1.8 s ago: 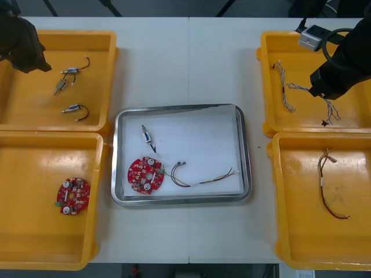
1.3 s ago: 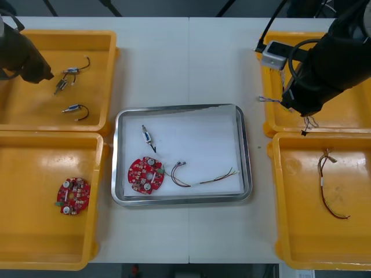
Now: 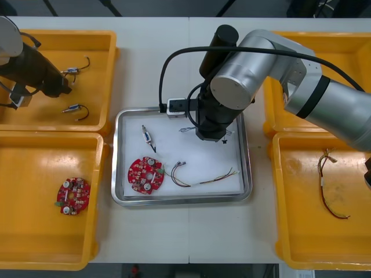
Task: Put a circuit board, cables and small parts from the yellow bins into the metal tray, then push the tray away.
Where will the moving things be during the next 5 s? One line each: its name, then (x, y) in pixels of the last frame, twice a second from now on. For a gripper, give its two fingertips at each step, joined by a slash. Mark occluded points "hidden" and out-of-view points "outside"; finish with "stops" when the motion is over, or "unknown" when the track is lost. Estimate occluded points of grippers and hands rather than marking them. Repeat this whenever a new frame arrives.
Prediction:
small motor with black lead: (63, 83) (64, 84) (66, 85) (66, 83) (56, 87) (88, 94) (119, 101) (140, 118) (157, 133) (159, 136) (160, 136)
left gripper: (70, 90)/(56, 96) (67, 89)/(58, 94) (64, 87)/(59, 93) (64, 83)/(59, 89) (55, 85)/(49, 89) (88, 90)/(82, 94) (120, 96)/(114, 100) (141, 113)/(135, 117) (159, 128)/(152, 132) (161, 132)/(154, 136) (162, 129)/(150, 136)
right gripper: (205, 128)/(205, 134) (205, 129)/(205, 136) (206, 130)/(207, 139) (223, 116)/(225, 127) (254, 104)/(274, 110) (297, 112)/(317, 119) (339, 120)/(359, 127) (349, 136)/(366, 143) (358, 148)/(370, 155) stops

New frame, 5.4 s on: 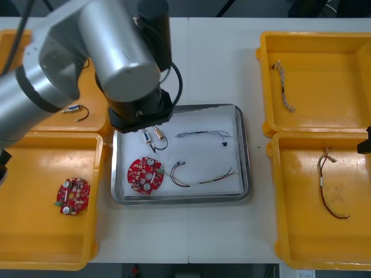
metal tray: (181, 154) (181, 154) (181, 154) (181, 154) (181, 154) (181, 154) (181, 154) (182, 154) (182, 151) (182, 148) (185, 129)
red circuit board: (146, 175) (146, 175) (146, 175) (146, 175) (146, 175) (146, 175) (146, 175) (146, 174) (146, 171) (147, 168) (151, 148)
small motor with black lead: (148, 138) (148, 138) (148, 138) (148, 138) (148, 138) (148, 138) (148, 138) (148, 137) (149, 134) (150, 131) (154, 114)
small motor with black lead: (160, 136) (160, 136) (160, 136) (160, 136) (160, 136) (160, 136) (160, 136) (160, 135) (161, 132) (162, 129) (166, 112)
blue and white twisted cable: (206, 136) (206, 136) (206, 136) (206, 136) (206, 136) (206, 136) (206, 136) (206, 135) (207, 132) (207, 130) (210, 113)
red, yellow and black cable: (201, 177) (201, 177) (201, 177) (201, 177) (201, 177) (201, 177) (201, 177) (201, 176) (201, 173) (202, 170) (204, 151)
left gripper: (158, 122)/(139, 130) (92, 98)/(63, 102) (61, 115)/(34, 117) (38, 135)/(11, 141) (33, 140)/(6, 145) (35, 144)/(11, 149) (31, 147)/(8, 152) (25, 153)/(2, 158) stops
right gripper: (358, 149)/(370, 156) (358, 148)/(370, 155) (324, 145)/(343, 152) (278, 151)/(297, 159) (233, 166)/(246, 178) (201, 190)/(209, 202) (193, 195)/(196, 211) (189, 195)/(191, 209) (190, 193)/(191, 204) (190, 191)/(191, 198) (193, 170)/(194, 176)

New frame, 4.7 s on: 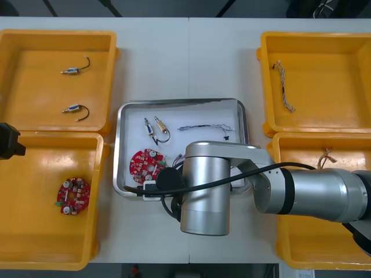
metal tray: (182, 147) (188, 118) (191, 91) (195, 69) (194, 53) (190, 47) stops
red circuit board: (147, 167) (154, 136) (158, 110) (163, 86) (163, 67) (161, 60) stops
small motor with black lead: (150, 130) (157, 103) (160, 80) (167, 56) (169, 39) (166, 33) stops
small motor with black lead: (162, 128) (169, 101) (171, 77) (178, 55) (180, 38) (177, 32) stops
blue and white twisted cable: (208, 129) (212, 102) (213, 77) (217, 57) (217, 43) (214, 36) stops
red, yellow and black cable: (202, 169) (206, 139) (209, 111) (212, 88) (210, 71) (207, 64) stops
right gripper: (190, 190)/(191, 196) (195, 156)/(196, 163) (197, 127)/(198, 133) (199, 103)/(200, 109) (197, 88)/(197, 93) (195, 80)/(194, 87) (193, 78)/(194, 88) (194, 81)/(202, 93) (225, 86)/(239, 98) (284, 97)/(303, 104) (334, 118)/(348, 125)

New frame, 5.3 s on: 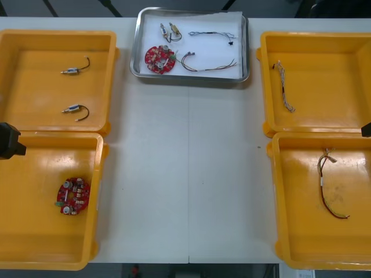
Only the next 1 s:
right gripper: (362, 133)/(370, 139) (360, 140)/(370, 146) (359, 140)/(370, 147)

